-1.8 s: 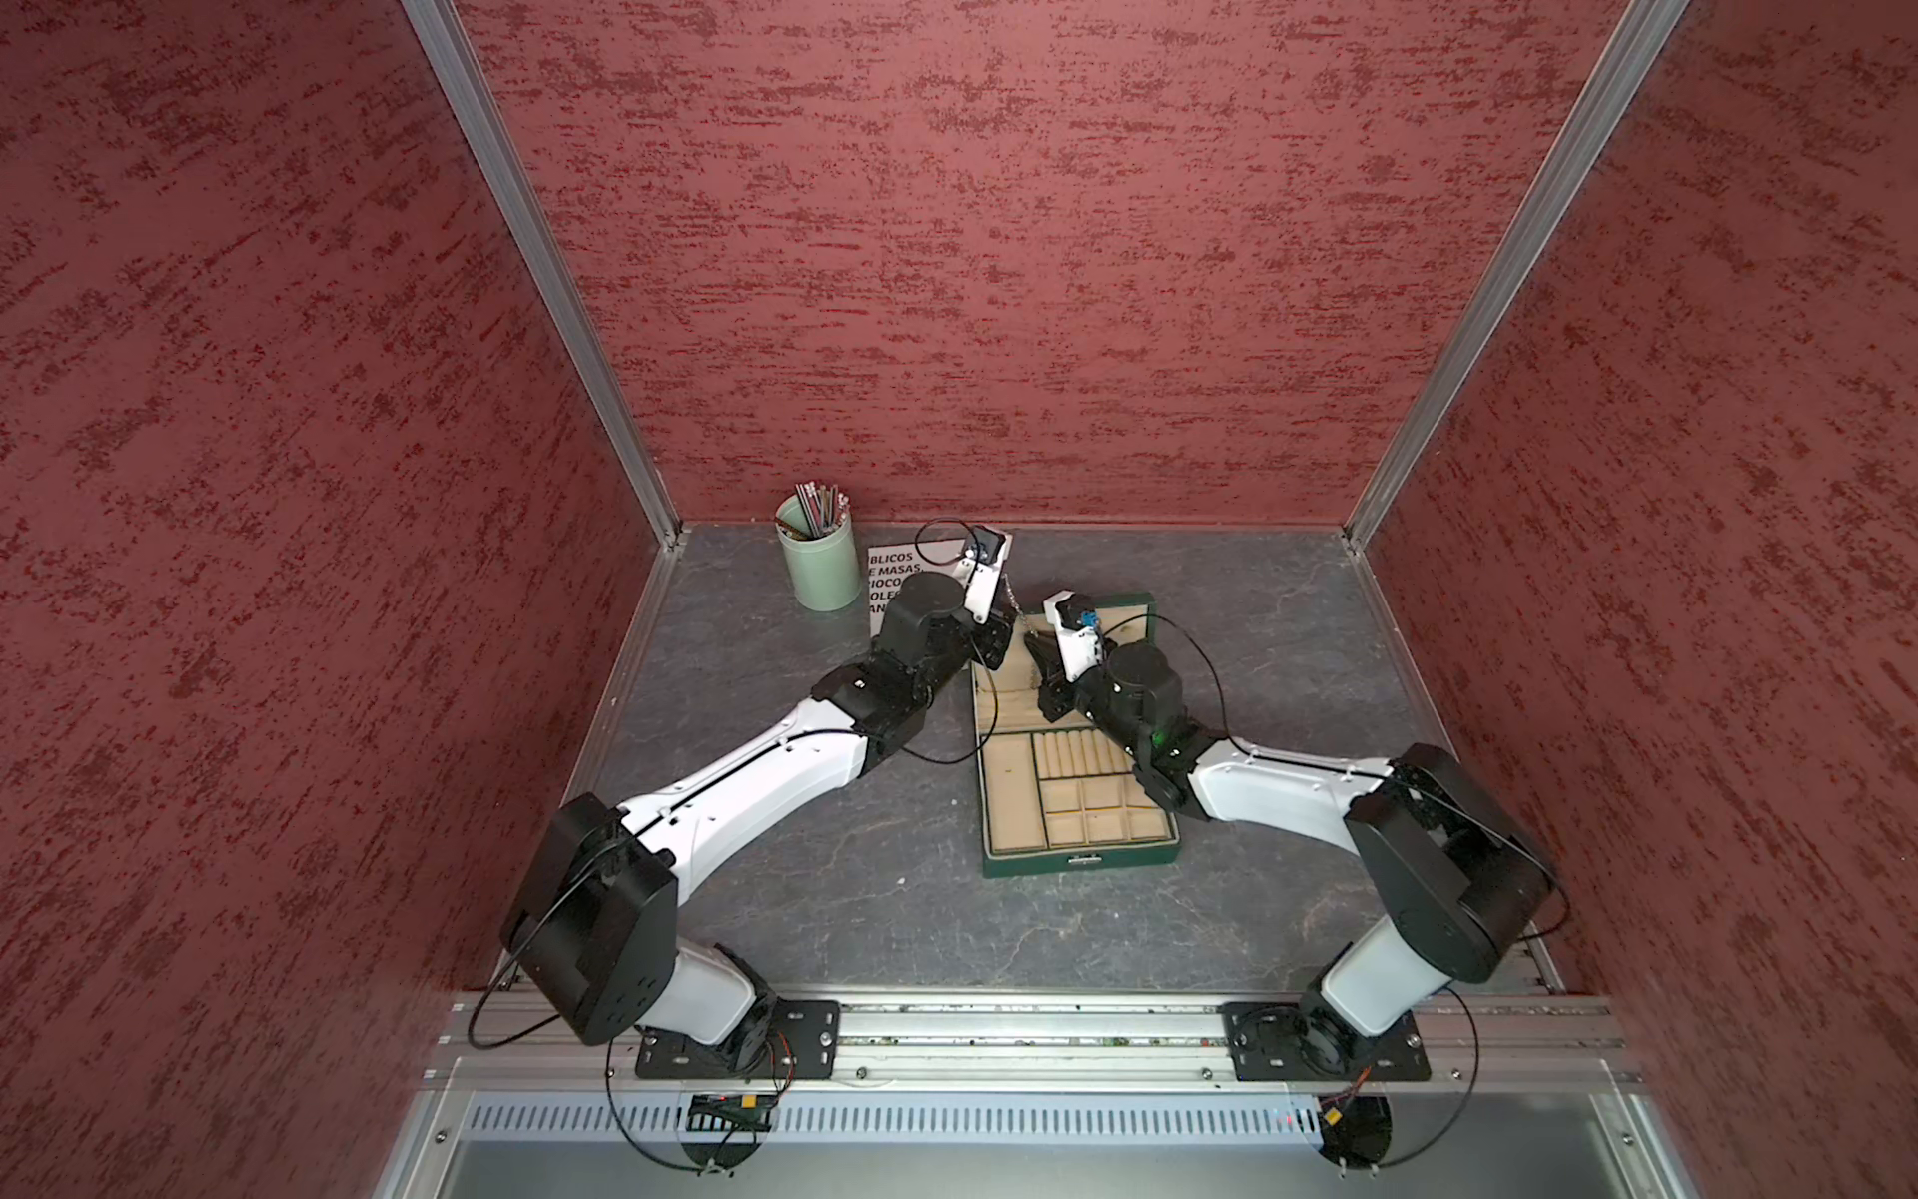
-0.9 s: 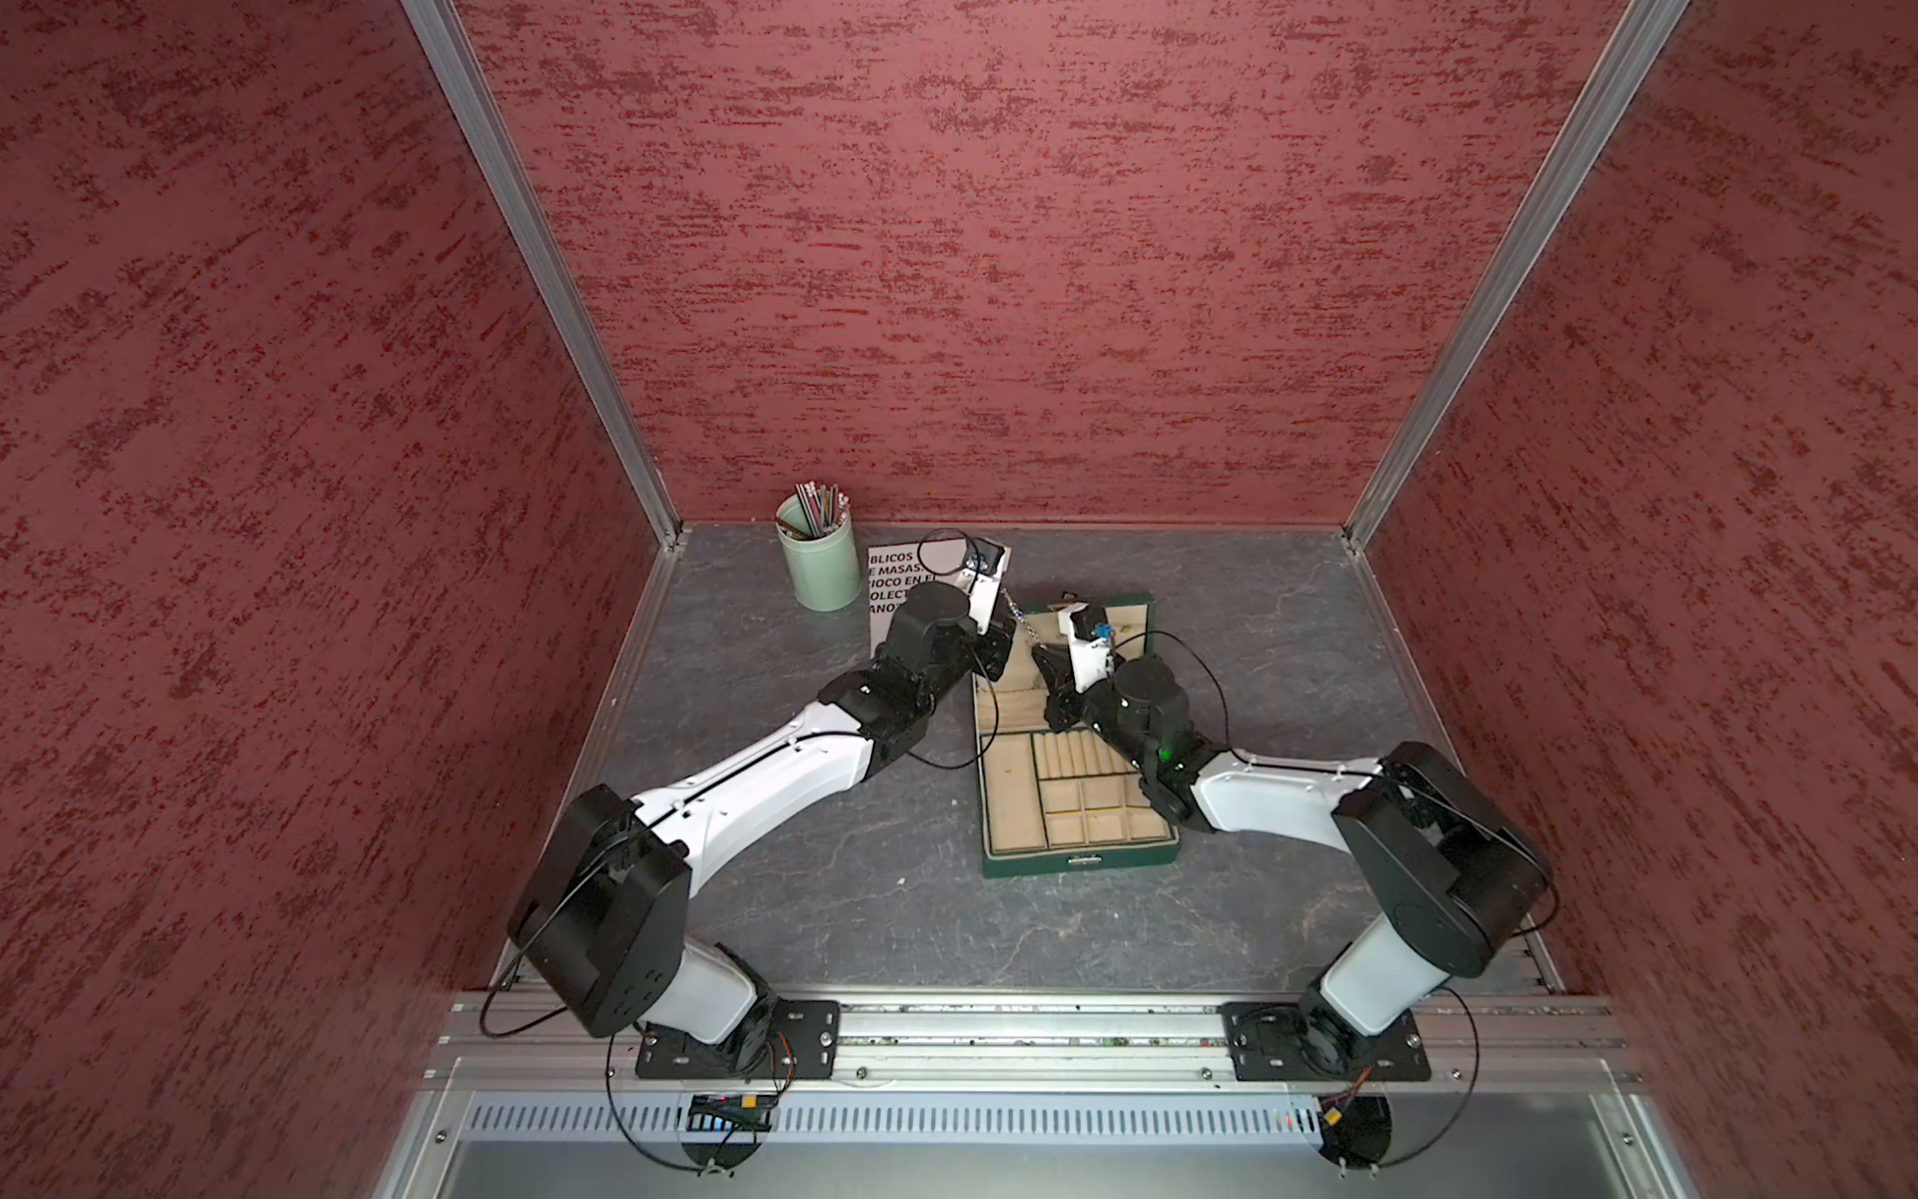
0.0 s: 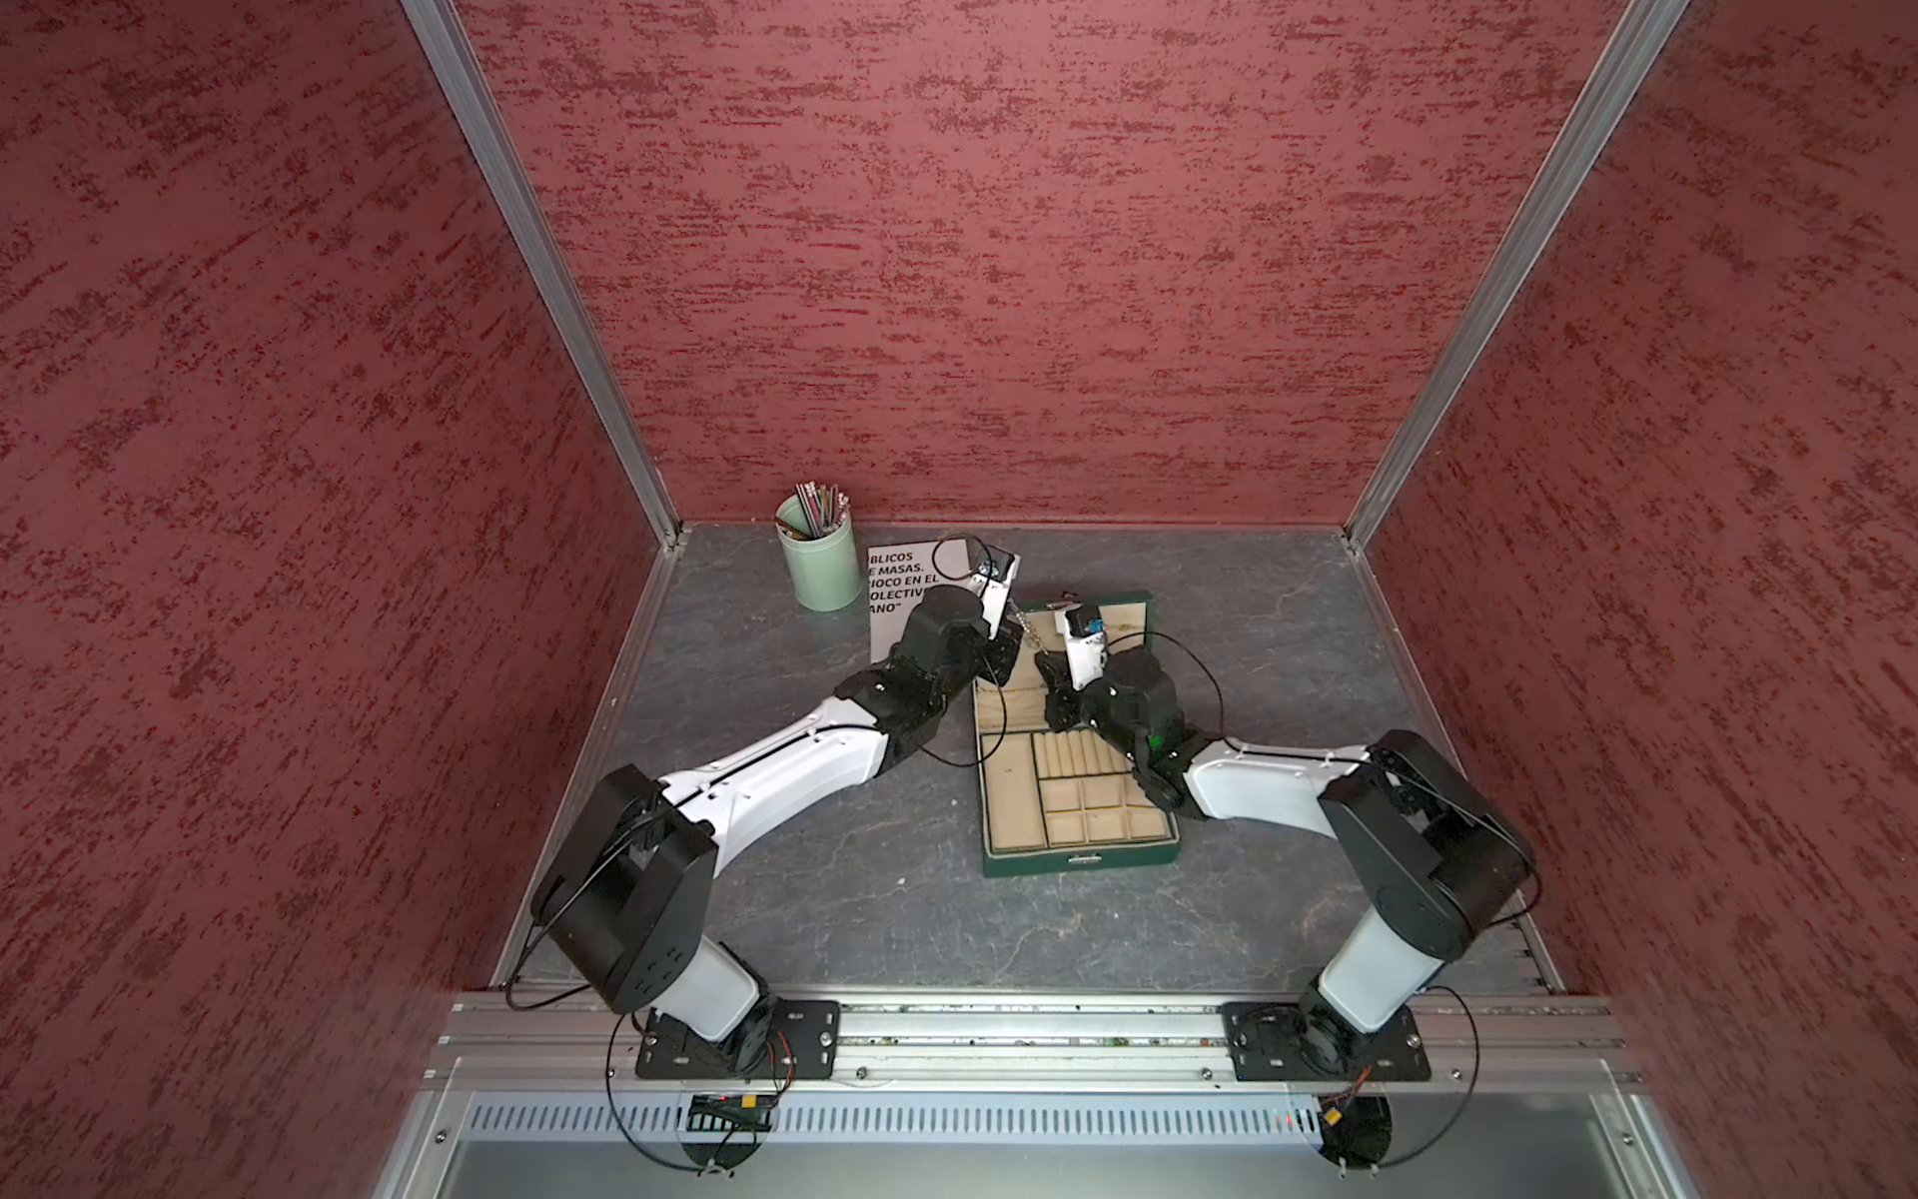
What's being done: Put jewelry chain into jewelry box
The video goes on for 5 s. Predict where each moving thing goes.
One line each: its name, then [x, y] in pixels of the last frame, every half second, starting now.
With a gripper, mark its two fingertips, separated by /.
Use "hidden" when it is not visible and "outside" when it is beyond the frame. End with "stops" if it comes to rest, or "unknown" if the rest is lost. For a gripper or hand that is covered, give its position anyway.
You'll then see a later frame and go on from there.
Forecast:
robot's left gripper: [1004, 606]/[1005, 606] [1000, 604]/[1001, 605] [1009, 630]/[1010, 630] [1006, 625]/[1008, 625] [1002, 624]/[1003, 624] [1003, 607]/[1004, 607] [1007, 596]/[1008, 596] [1004, 603]/[1006, 604] [998, 604]/[999, 604] [989, 614]/[991, 615] [956, 609]/[1003, 626]

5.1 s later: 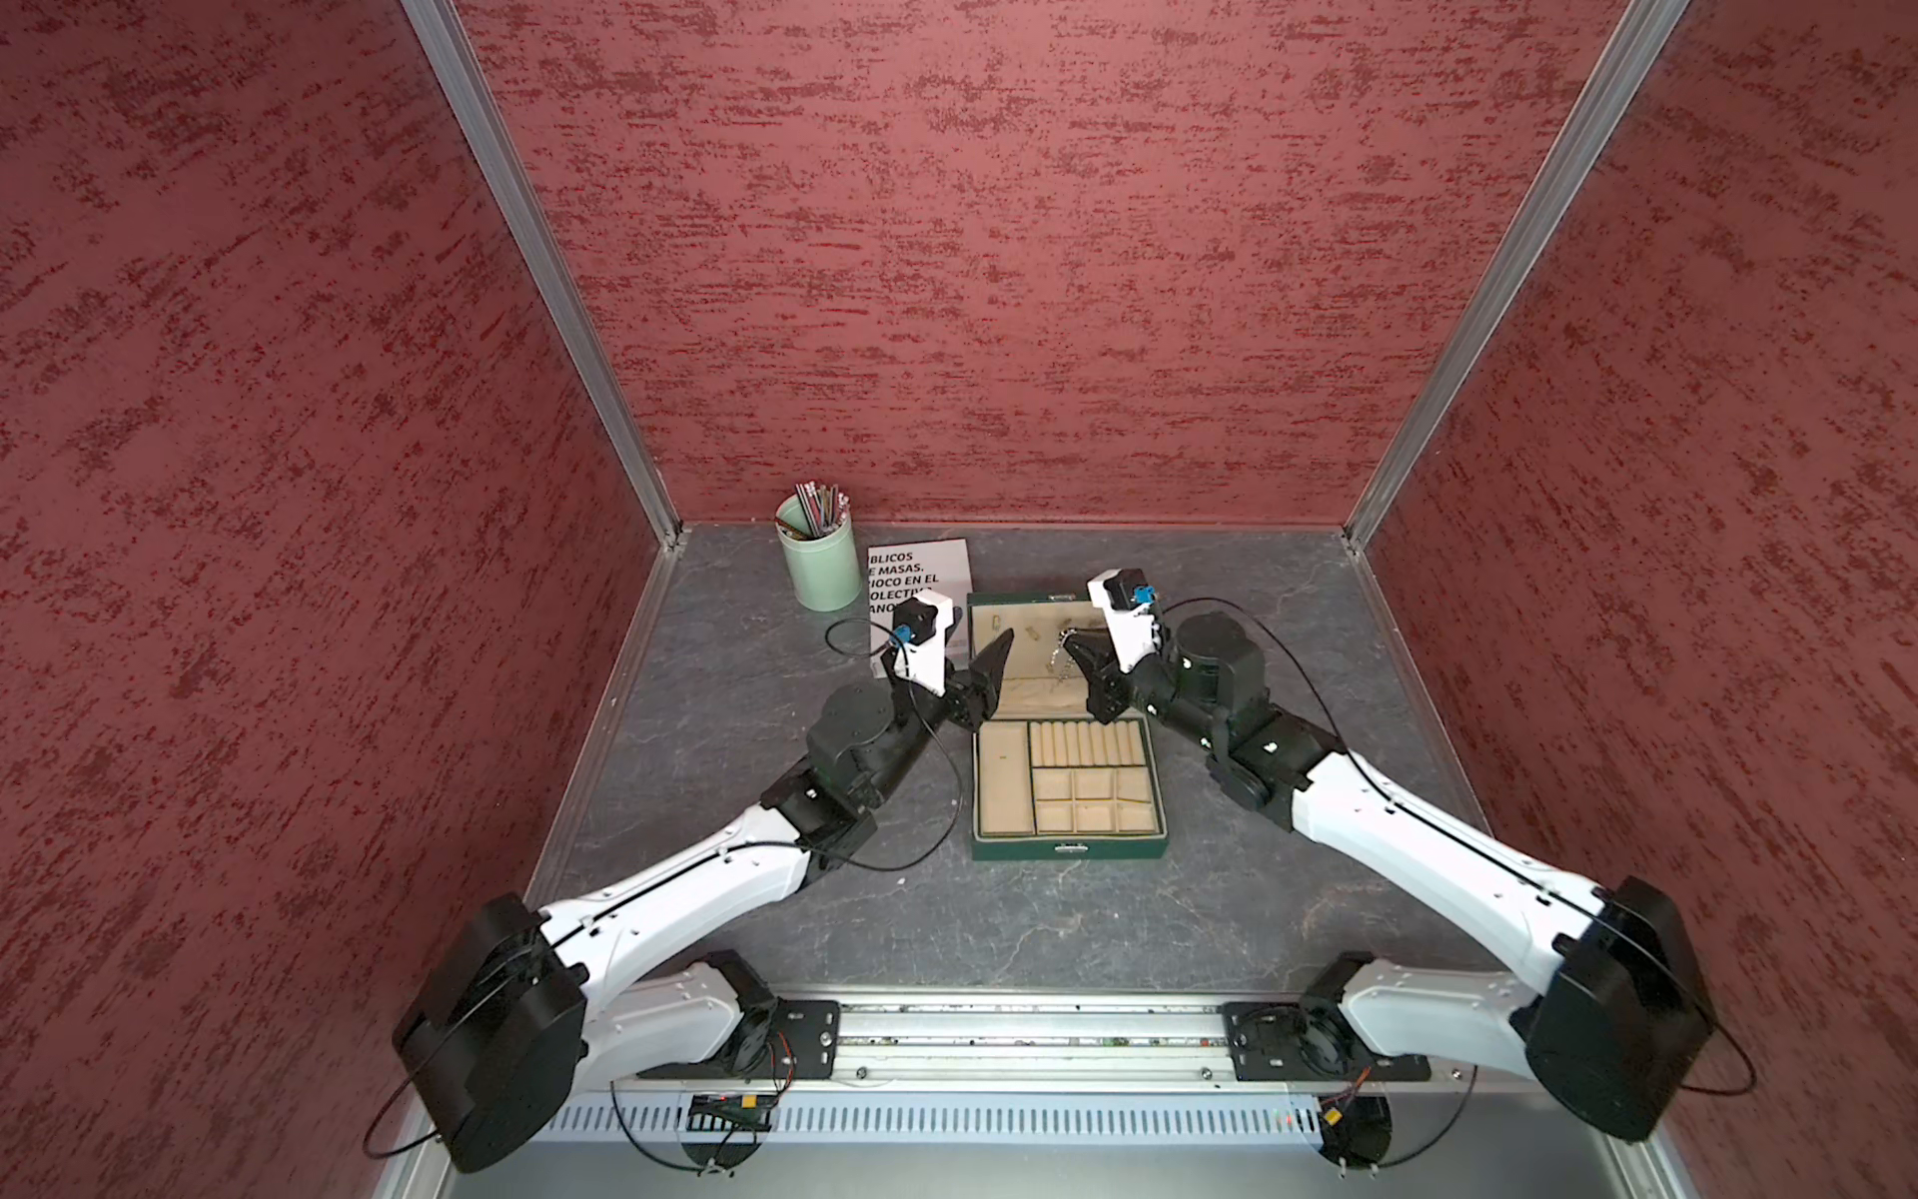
thin jewelry chain: [1058, 656] [1086, 664] [1100, 683] [1103, 686] [1103, 686] [1096, 684] [1066, 672] [1047, 660] [1040, 650] stops
robot's left gripper: [962, 612]/[1011, 634] [1040, 668]/[1080, 710] [1063, 689]/[1097, 732] [1081, 691]/[1104, 725] [1093, 700]/[1103, 715] [1086, 703]/[1086, 705] [1044, 638]/[1045, 639] [1044, 613]/[1045, 615] [1040, 600]/[1041, 601] stops
robot's right gripper: [1062, 637]/[1063, 637] [1093, 646]/[1094, 645] [1104, 671]/[1105, 670] [1105, 675]/[1106, 674] [1105, 676]/[1106, 674] [1101, 682]/[1102, 681] [1056, 684]/[1058, 683] [1030, 674]/[1035, 670] [1015, 663]/[1032, 652] [1023, 674]/[1040, 661] [1031, 657]/[1045, 647]

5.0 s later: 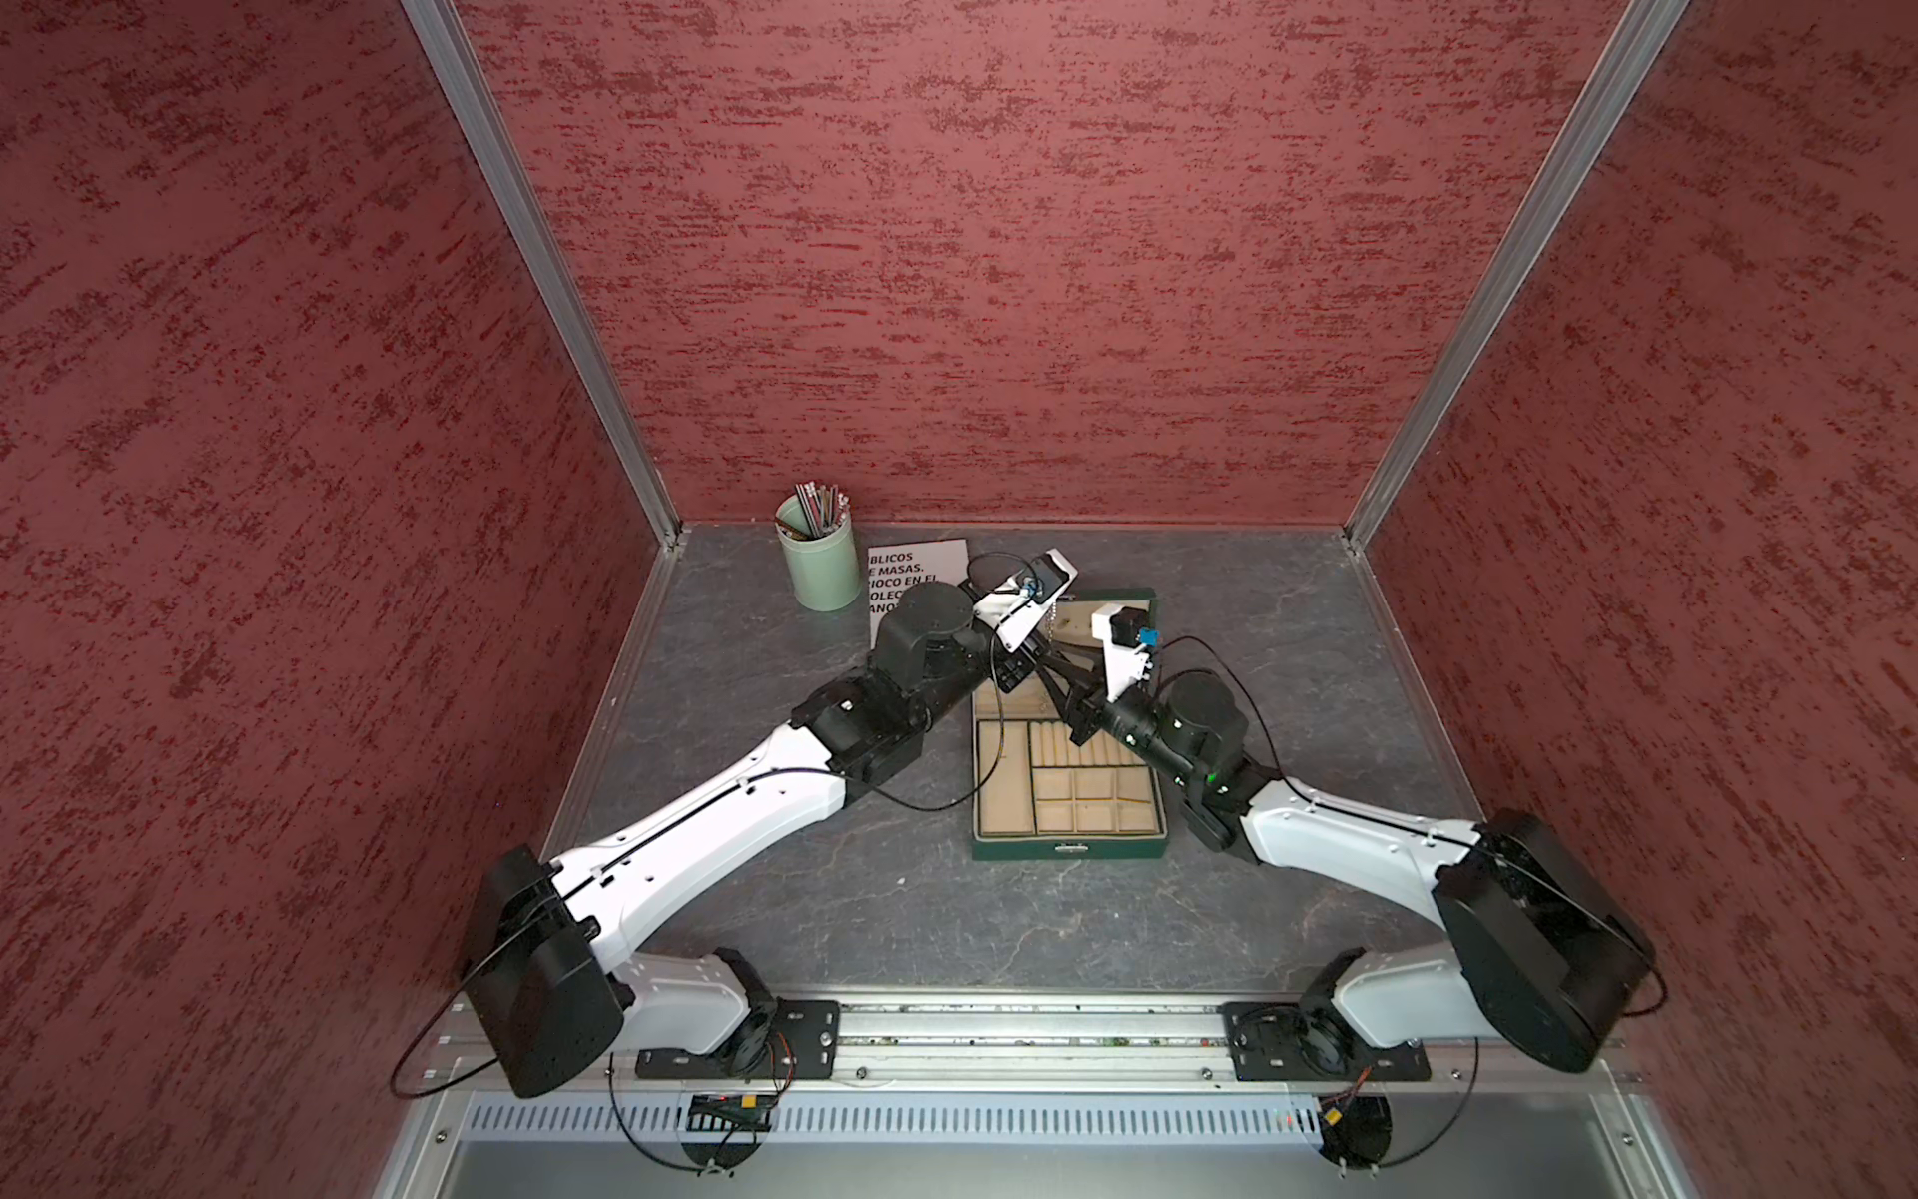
robot's left gripper: [1044, 589]/[1045, 591] [1044, 590]/[1045, 591] [1044, 591]/[1045, 592] [1007, 575]/[1008, 576] [1018, 575]/[1019, 576] [1023, 563]/[1024, 564] [1023, 573]/[1025, 574] [1017, 593]/[1019, 594] [1010, 605]/[1012, 606] [1006, 614]/[1008, 615] [1010, 592]/[1012, 593]
robot's right gripper: [1032, 656]/[1046, 646] [1034, 654]/[1042, 649] [1038, 653]/[1039, 653] [1041, 630]/[1042, 630] [1041, 632]/[1042, 632] [1053, 620]/[1054, 619] [1054, 621]/[1055, 621] [1053, 639]/[1053, 639] stops

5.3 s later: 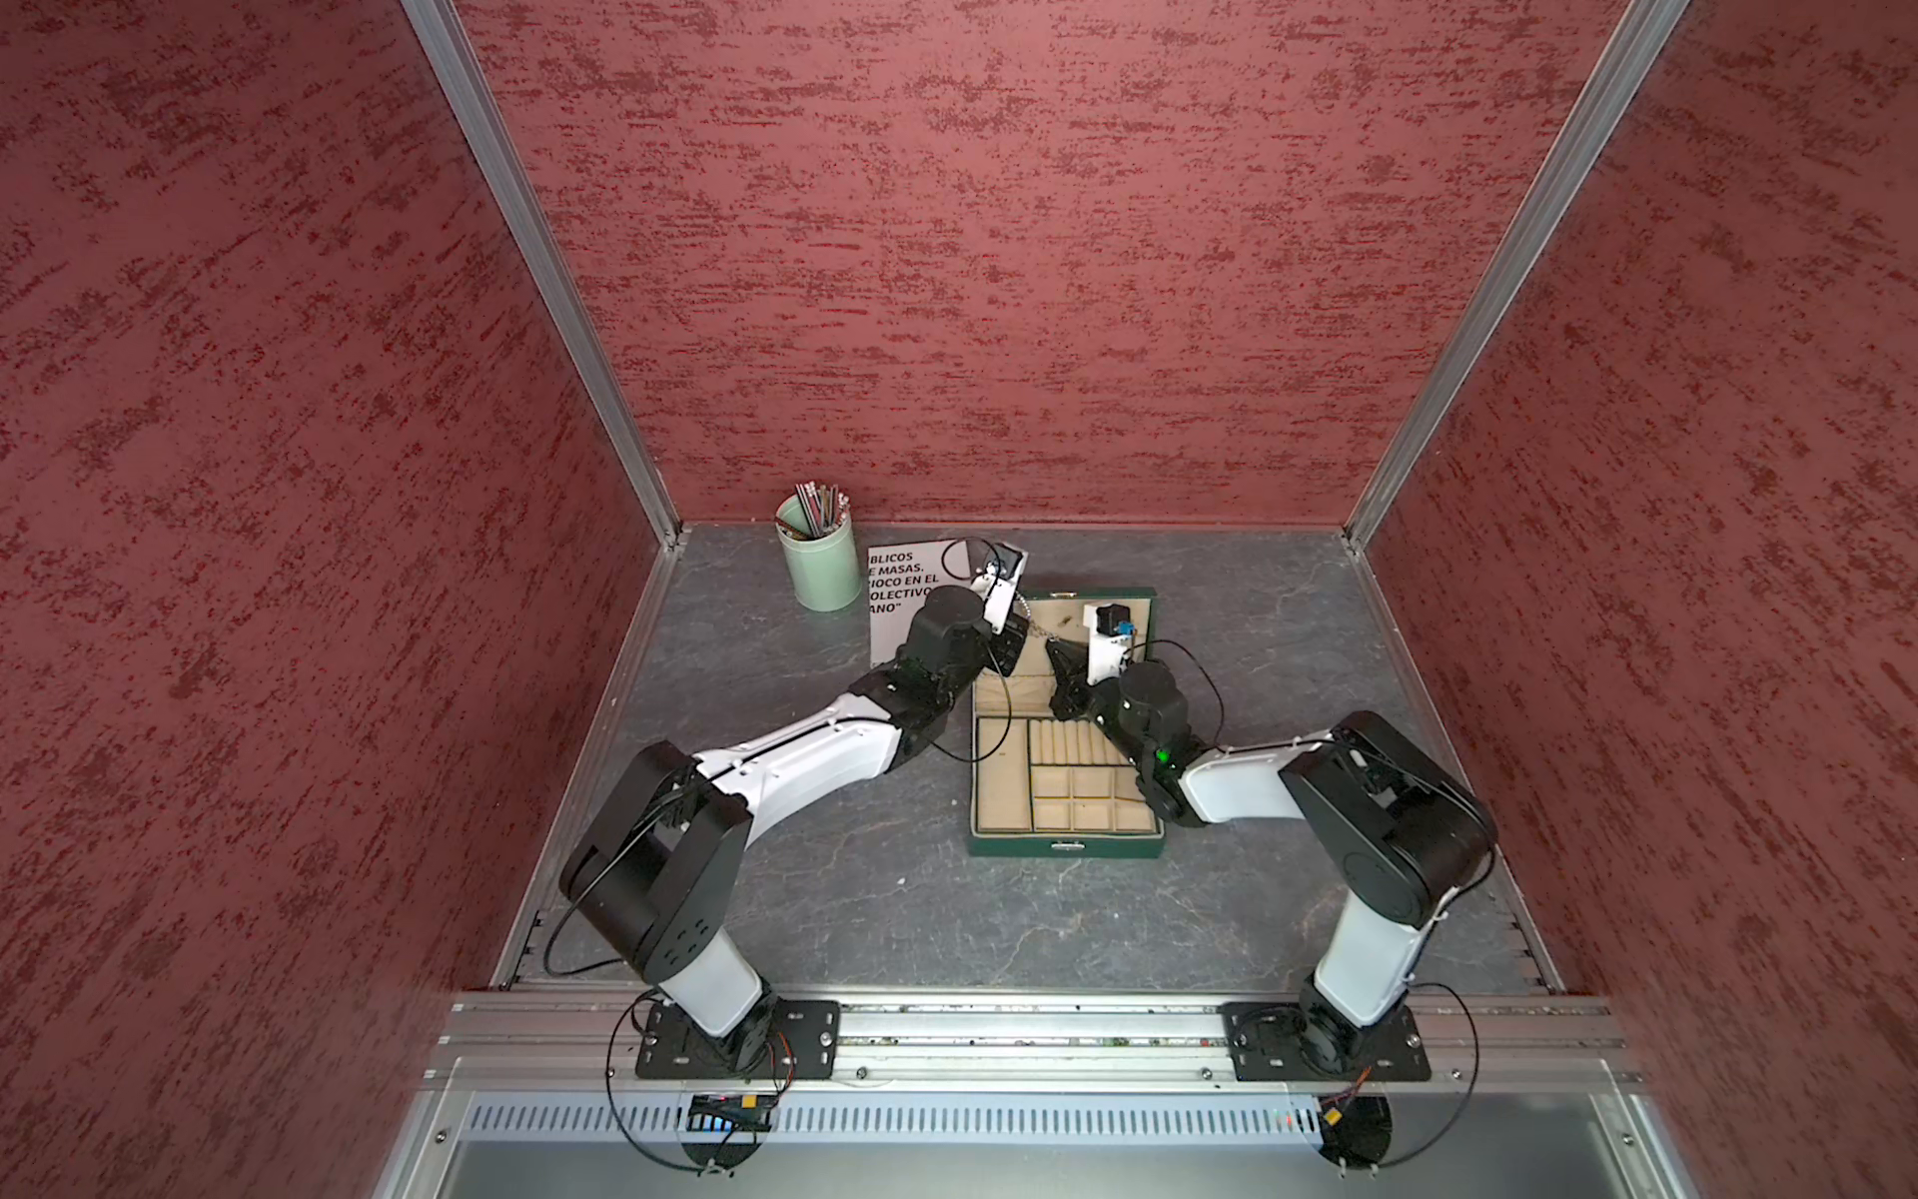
robot's left gripper: [1010, 593]/[1011, 594] [1013, 596]/[1014, 597] [1025, 614]/[1027, 615] [1006, 609]/[1008, 609] [1001, 600]/[1002, 600] [999, 596]/[1001, 597] [1004, 594]/[1006, 594] [1001, 594]/[1006, 595] [1010, 601]/[1016, 603] [1013, 616]/[1014, 616] [970, 605]/[1024, 622]
robot's right gripper: [1054, 641]/[1055, 640] [1055, 642]/[1056, 642] [1068, 640]/[1069, 640] [1073, 638]/[1074, 638] [1062, 643]/[1063, 643] [1061, 644]/[1062, 644] [1065, 642]/[1066, 642] [1062, 646]/[1073, 648] [1059, 643]/[1082, 647] [1068, 647]/[1096, 651] [1071, 652]/[1102, 651]

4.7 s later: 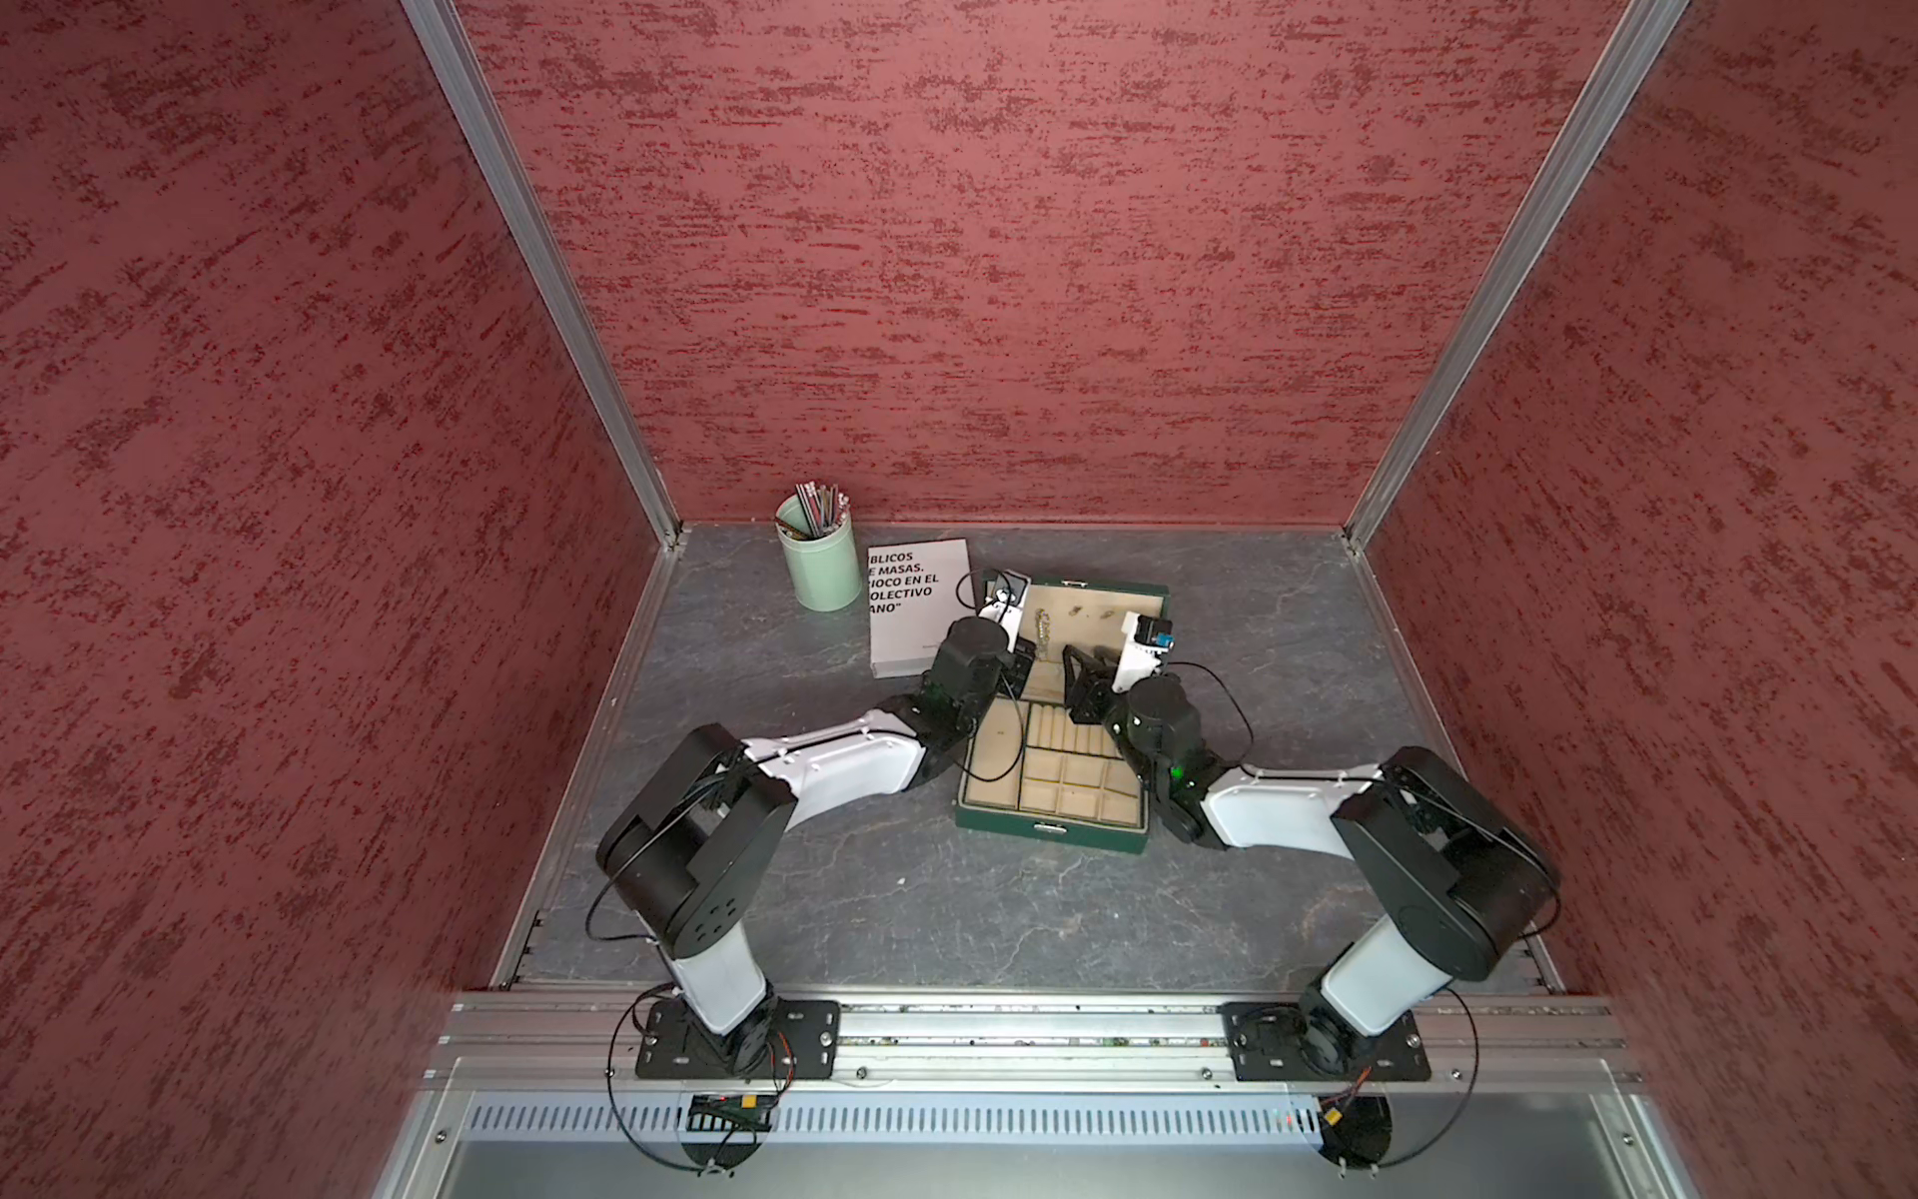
robot's left gripper: [1010, 619]/[1012, 619] [947, 596]/[1010, 607] [948, 528]/[994, 513] [1006, 547]/[1039, 531] [1027, 561]/[1043, 550] [1033, 569]/[1045, 559] stops
robot's right gripper: [1070, 648]/[1098, 651] [1077, 649]/[1110, 644] [1086, 679]/[1113, 668] [1047, 663]/[1066, 645] [1040, 641]/[1050, 628] [1052, 636]/[1061, 625] [1057, 618]/[1060, 615] [1061, 608]/[1062, 608] [1061, 603]/[1062, 603] [1066, 611]/[1083, 597] [1069, 619]/[1125, 562]

